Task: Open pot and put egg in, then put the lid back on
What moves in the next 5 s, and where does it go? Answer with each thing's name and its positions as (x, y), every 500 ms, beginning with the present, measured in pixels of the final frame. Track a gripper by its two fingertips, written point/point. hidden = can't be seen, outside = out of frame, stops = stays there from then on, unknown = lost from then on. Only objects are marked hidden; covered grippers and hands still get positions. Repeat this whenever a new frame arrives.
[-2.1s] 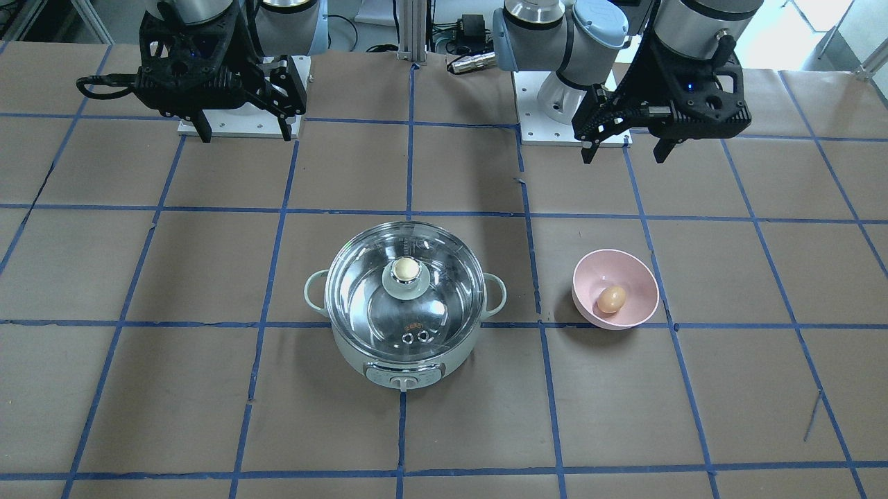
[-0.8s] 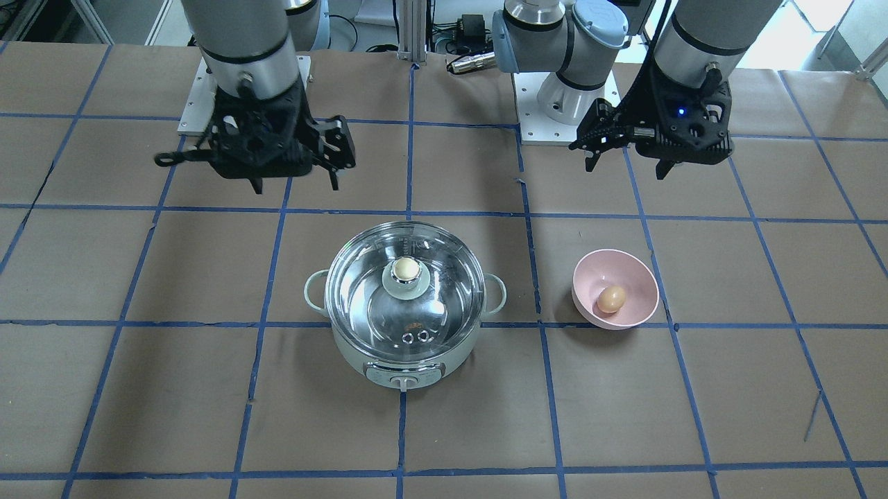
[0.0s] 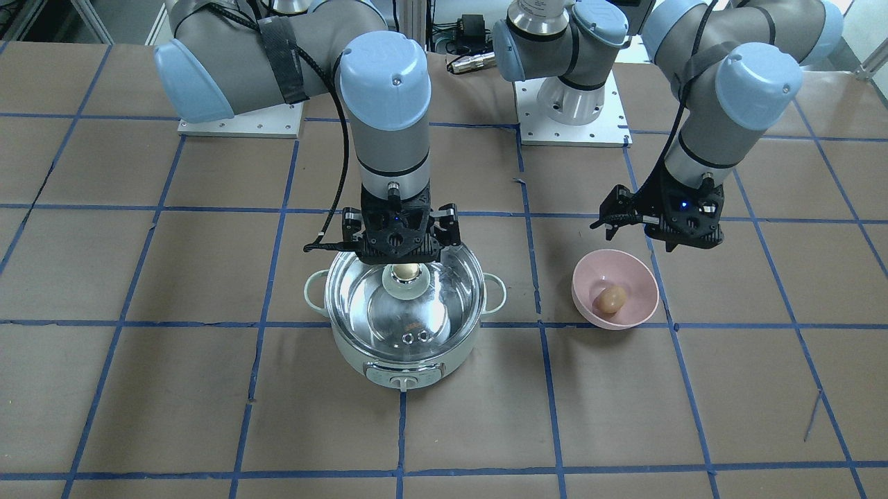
glass pot lid: (405, 288) (405, 288) (405, 288) (405, 288) (385, 278) (335, 250) (285, 223) (235, 203) (225, 197) stops
robot's left gripper: (664, 248)/(609, 237) (654, 263)/(601, 249) (646, 281)/(596, 265) (642, 289)/(594, 270) (639, 295)/(592, 276) (636, 301)/(591, 280) (633, 302)/(589, 280) (630, 303)/(587, 282) stops
robot's right gripper: (433, 263)/(373, 264) (434, 275)/(378, 277) (432, 276)/(378, 278) (428, 279)/(383, 280) (423, 281)/(391, 283) (398, 251)/(363, 252) (270, 196)/(231, 194) (240, 184)/(199, 182) (240, 176)/(200, 174) stops

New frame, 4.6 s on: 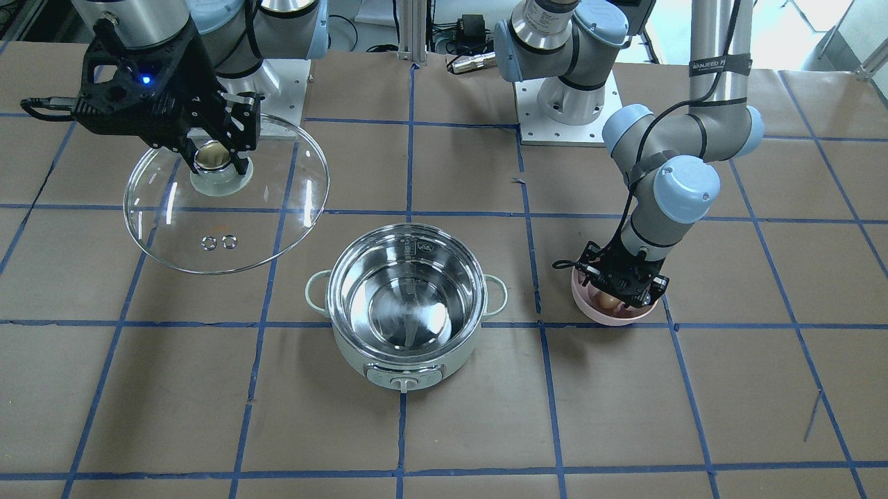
brown egg: (608, 298) (607, 297) (606, 297) (607, 296) (607, 296) (608, 295) (613, 292) (617, 287) (590, 292) (563, 297) (519, 308)
robot's left gripper: (625, 304)/(585, 284) (623, 304)/(585, 285) (621, 305)/(588, 289) (615, 304)/(593, 293) (616, 304)/(594, 293) (616, 303)/(594, 292) (623, 303)/(600, 292) (630, 292)/(605, 282) (622, 296)/(594, 287) (582, 305)/(551, 299) (509, 326)/(478, 325)

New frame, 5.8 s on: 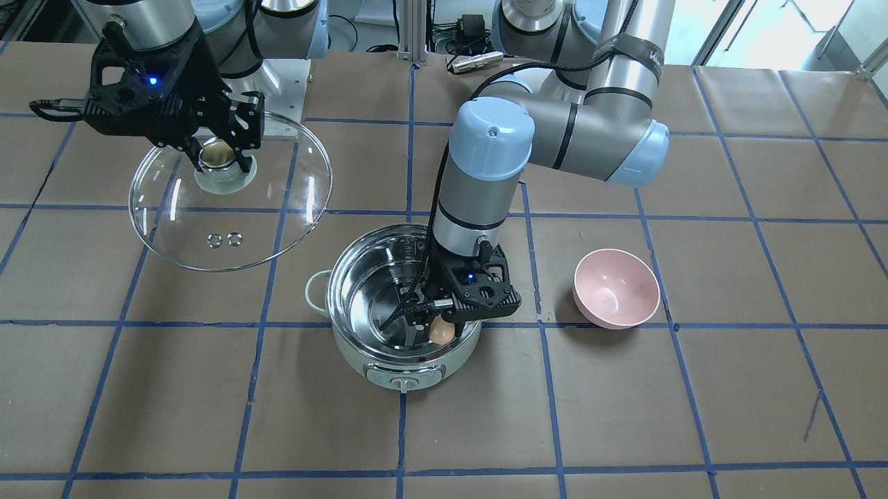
glass pot lid: (230, 190) (231, 190) (231, 190) (233, 190) (234, 190) (237, 190) (269, 209) (336, 249) (392, 276) (411, 288) (412, 292)
brown egg: (441, 328) (430, 330) (419, 331) (411, 335) (405, 343) (380, 336) (366, 333) stops
robot's left gripper: (453, 335)/(424, 339) (438, 333)/(411, 342) (427, 332)/(401, 344) (421, 338)/(396, 351) (422, 341)/(395, 355) (431, 326)/(386, 348) (469, 300)/(419, 320) (559, 260)/(505, 278) (625, 202)/(565, 210) (660, 166)/(590, 163) (661, 173)/(591, 167)
robot's right gripper: (245, 172)/(205, 171) (244, 172)/(204, 171) (245, 172)/(205, 171) (247, 172)/(207, 171) (248, 173)/(209, 172) (249, 172)/(210, 172) (262, 177)/(222, 177) (343, 231)/(306, 233) (416, 258)/(383, 258) (430, 272)/(398, 274) (427, 280)/(395, 281)

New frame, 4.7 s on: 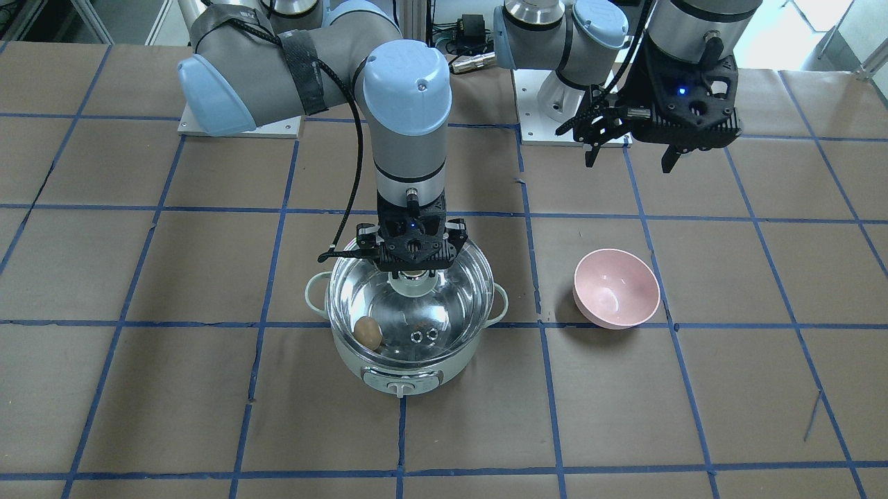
robot's right gripper: (428, 277)/(396, 278) (425, 282)/(393, 283) (425, 284)/(393, 286) (425, 285)/(393, 287) (424, 284)/(392, 287) (422, 284)/(391, 286) (422, 283)/(390, 286) (420, 284)/(388, 287) (422, 285)/(386, 287) (427, 281)/(368, 284) (376, 236)/(311, 236)

